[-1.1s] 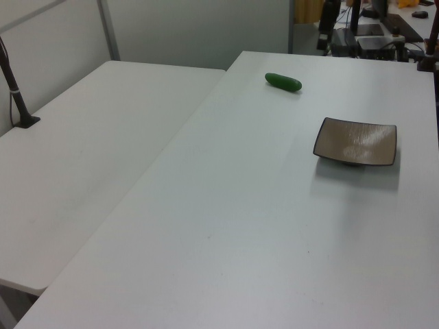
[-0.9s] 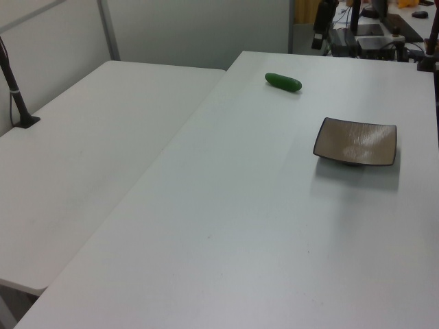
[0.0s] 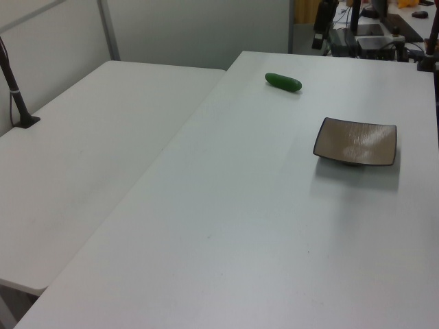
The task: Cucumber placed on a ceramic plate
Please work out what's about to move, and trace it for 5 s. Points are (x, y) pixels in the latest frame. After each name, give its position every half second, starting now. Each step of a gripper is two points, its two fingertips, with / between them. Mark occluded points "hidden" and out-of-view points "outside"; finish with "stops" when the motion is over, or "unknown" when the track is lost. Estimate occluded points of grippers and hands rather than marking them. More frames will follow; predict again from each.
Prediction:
green cucumber: (283, 82) (283, 82) (283, 82) (283, 82) (283, 82) (283, 82) (283, 82) (283, 82) (283, 82) (280, 79) (281, 58)
gripper: (323, 41)/(317, 51) (328, 45)/(321, 56) (312, 41)/(301, 53) (308, 37)/(294, 48) (303, 39)/(288, 50) (297, 50)/(281, 60) (292, 64)/(277, 74) (292, 74)/(277, 84) (288, 81)/(280, 87) (285, 80)/(279, 84) (285, 53)/(278, 57)

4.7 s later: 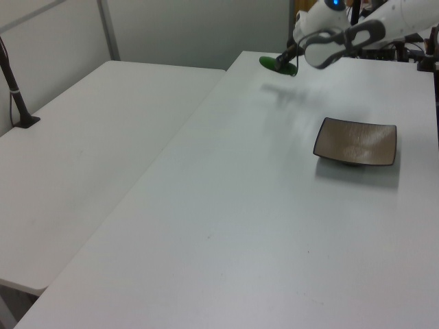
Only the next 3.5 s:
green cucumber: (278, 66) (284, 51) (306, 63) (334, 91) (356, 121) (363, 139) (364, 147) (364, 147)
gripper: (282, 66)/(275, 70) (288, 50)/(281, 55) (306, 57)/(301, 63) (341, 90)/(338, 97) (361, 125)/(359, 131) (368, 133)/(365, 142) (365, 122)/(361, 138) (343, 63)/(334, 74)

